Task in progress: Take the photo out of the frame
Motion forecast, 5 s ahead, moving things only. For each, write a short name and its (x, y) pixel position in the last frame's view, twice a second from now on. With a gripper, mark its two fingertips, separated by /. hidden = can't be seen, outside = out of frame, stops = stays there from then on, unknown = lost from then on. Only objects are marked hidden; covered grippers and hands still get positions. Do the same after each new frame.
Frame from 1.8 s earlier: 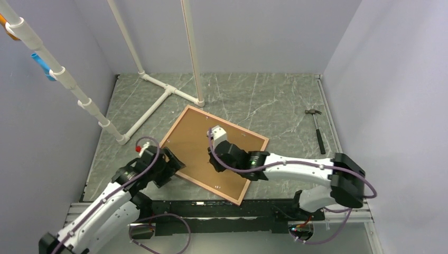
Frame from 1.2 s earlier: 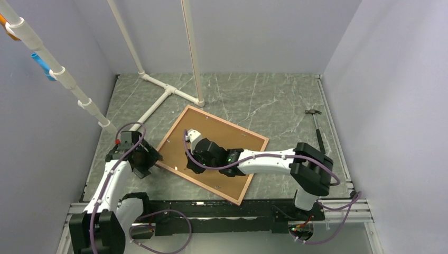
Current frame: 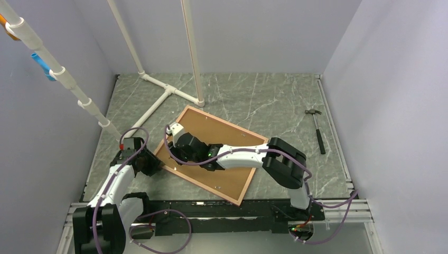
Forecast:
robot's right gripper: (171, 156)/(174, 154) (174, 138)/(176, 137) (172, 134)/(175, 133) (170, 136)/(173, 134) (165, 148)/(167, 146) (191, 117)/(194, 117) (216, 116)/(218, 116) (212, 115)/(215, 115) (204, 117)/(207, 117) (199, 128)/(201, 127) (183, 163)/(185, 161)

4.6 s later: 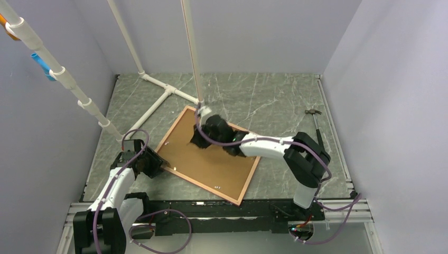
robot's left gripper: (162, 170)/(167, 163) (164, 168)/(166, 166) (164, 168)/(165, 166) (164, 168)/(165, 166) (164, 168)/(165, 166) (164, 168)/(165, 166) (164, 168)/(165, 166) (164, 168)/(165, 166) (162, 172)/(170, 161) (169, 166)/(178, 157) (174, 168)/(183, 160)
robot's right gripper: (192, 140)/(194, 139) (182, 165)/(184, 162) (179, 166)/(181, 164) (172, 162)/(174, 159) (165, 156)/(168, 154) (166, 159)/(168, 157) (168, 162)/(170, 159) (188, 153)/(190, 150) (254, 132)/(257, 132) (299, 141)/(303, 142) (314, 145)/(316, 145)

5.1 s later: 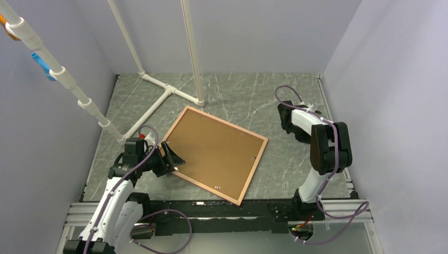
robot's left gripper: (175, 169)/(184, 162) (174, 170)/(184, 163) (173, 170)/(184, 163) (174, 172)/(185, 164) (171, 182)/(181, 170) (163, 185)/(173, 171) (167, 185)/(176, 171) (172, 181)/(179, 167) (173, 179)/(179, 164) (175, 171)/(179, 159) (176, 170)/(178, 162)
robot's right gripper: (315, 143)/(318, 143) (314, 141)/(317, 140) (309, 138)/(317, 138) (268, 127)/(288, 124) (208, 181)/(219, 166) (204, 188)/(208, 180) (202, 187)/(203, 185) (200, 188)/(200, 187) (197, 183)/(198, 182) (194, 180)/(195, 179) (192, 180)/(193, 179)

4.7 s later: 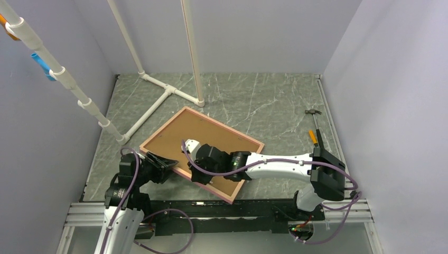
pink picture frame: (205, 150) (204, 152) (198, 154) (192, 155) (188, 157) (187, 157) (182, 152) (184, 143) (192, 136) (196, 135) (191, 140)
brown backing board: (205, 150) (204, 152) (198, 154) (192, 155) (188, 156) (187, 156) (183, 151) hidden hidden hidden hidden
robot's left gripper: (174, 169)/(177, 161) (176, 169)/(177, 164) (169, 169)/(170, 164) (161, 166)/(163, 161) (158, 161)/(160, 157) (157, 160)/(159, 155) (154, 162)/(158, 144) (128, 159)/(133, 138) (125, 163)/(132, 143) (129, 164)/(137, 144) (132, 166)/(140, 146)
robot's right gripper: (193, 179)/(193, 178) (190, 182)/(193, 178) (188, 202)/(200, 178) (200, 206)/(211, 181) (220, 200)/(227, 175) (213, 188)/(220, 169) (215, 176)/(217, 170) (222, 169)/(224, 163) (223, 159)/(226, 154) (224, 150)/(226, 148) (223, 150)/(225, 149)

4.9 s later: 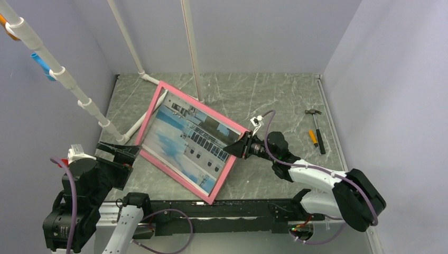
pink picture frame: (191, 140) (186, 145) (187, 147) (188, 147) (188, 147) (188, 147) (185, 147) (184, 145) (194, 149) (218, 153) (242, 152)
robot's left gripper: (132, 166)/(140, 145) (133, 167)/(141, 146) (138, 171)/(147, 151) (151, 181)/(162, 161) (158, 187)/(167, 167) (163, 188)/(171, 171) (167, 183)/(171, 174) (167, 180)/(169, 175) (168, 180)/(171, 176) (182, 181)/(186, 179) (206, 158)/(210, 156)
robot's right gripper: (223, 149)/(225, 149) (222, 149)/(224, 150) (226, 156)/(233, 159) (235, 155)/(251, 157) (229, 132)/(243, 125) (216, 129)/(224, 123) (216, 129)/(219, 126) (214, 125)/(217, 122) (227, 129)/(231, 125) (258, 160)/(262, 158) (281, 153)/(285, 152)

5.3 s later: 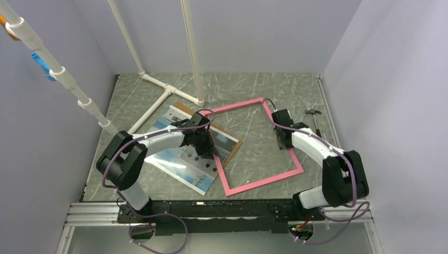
pink picture frame: (249, 145) (250, 131) (251, 129) (251, 129) (251, 120) (256, 114) stops
robot's left gripper: (215, 157)/(219, 155) (204, 160)/(216, 154) (192, 169)/(204, 164) (192, 172)/(204, 166) (193, 171)/(205, 166) (193, 171)/(205, 166) (188, 170)/(202, 165) (182, 172)/(198, 169) (184, 176)/(199, 173) stops
robot's right gripper: (286, 146)/(290, 146) (276, 113)/(289, 108) (220, 148)/(234, 138) (227, 152)/(231, 149) (240, 147)/(242, 144) (246, 140)/(248, 136) (241, 137)/(251, 126) (223, 168)/(233, 169) (212, 183)/(218, 186) (206, 186)/(210, 188) (205, 186)/(207, 188)

